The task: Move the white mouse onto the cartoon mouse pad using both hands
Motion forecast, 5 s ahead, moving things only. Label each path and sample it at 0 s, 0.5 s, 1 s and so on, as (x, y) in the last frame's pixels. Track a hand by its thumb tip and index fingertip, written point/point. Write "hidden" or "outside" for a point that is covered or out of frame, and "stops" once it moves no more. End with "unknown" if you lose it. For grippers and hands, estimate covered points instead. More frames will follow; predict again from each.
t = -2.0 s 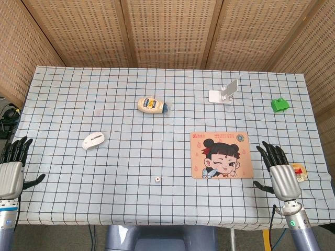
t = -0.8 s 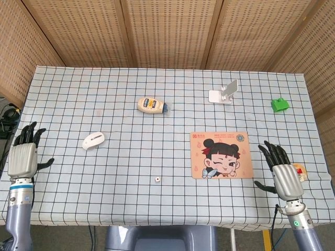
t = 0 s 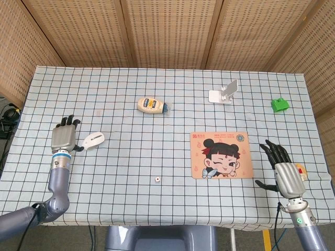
white computer mouse: (94, 141) (94, 141) (93, 140) (92, 139) (104, 135) (133, 134) (161, 138) (173, 143) (177, 146) (180, 147) (180, 147)
left robot hand: (83, 148)/(80, 121) (88, 150)/(86, 127) (96, 149)/(94, 128) (97, 148)/(96, 129) (108, 144)/(109, 125) (135, 143)/(139, 123) (163, 147)/(169, 126) (175, 152)/(182, 131) (174, 155)/(182, 131) (159, 149)/(165, 122) (101, 145)/(100, 117)
right robot hand: (256, 181)/(260, 144) (255, 181)/(260, 144) (255, 181)/(260, 144) (256, 180)/(262, 144) (257, 180)/(263, 142) (260, 178)/(268, 140) (265, 175)/(276, 137) (269, 173)/(281, 136) (270, 173)/(283, 135) (272, 172)/(286, 134) (270, 172)/(282, 135)

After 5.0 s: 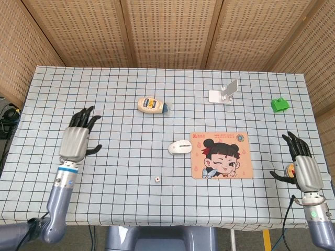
white computer mouse: (180, 147) (180, 147) (180, 147) (180, 147) (180, 147) (180, 147) (180, 147) (180, 147) (181, 147) (181, 147) (191, 145)
left robot hand: (101, 145)/(100, 117) (65, 159)/(57, 131) (63, 158)/(54, 129) (64, 158)/(55, 129) (64, 158)/(56, 129) (64, 158)/(55, 129) (65, 158)/(57, 130) stops
right robot hand: (270, 172)/(282, 135) (254, 165)/(263, 128) (210, 161)/(207, 129) (186, 151)/(184, 119) (177, 146)/(174, 113) (171, 147)/(167, 115) (175, 154)/(171, 123) (174, 155)/(170, 124) (177, 155)/(174, 134) (178, 156)/(175, 138) (190, 155)/(185, 137)

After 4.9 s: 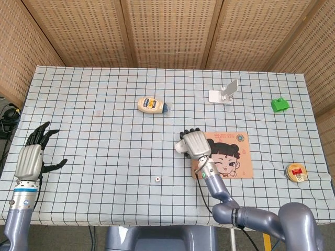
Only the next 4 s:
white computer mouse: (186, 145) (209, 146) (215, 156) (216, 155) (220, 157) stops
left robot hand: (66, 159)/(59, 130) (68, 160)/(60, 131) (70, 162)/(64, 133) stops
right robot hand: (185, 154)/(181, 136) (208, 156)/(200, 138) (216, 164)/(202, 151) (217, 164)/(202, 151) (222, 166)/(206, 153) (224, 167)/(207, 157) (224, 168)/(206, 160) (217, 166)/(199, 151) (218, 171)/(199, 154)

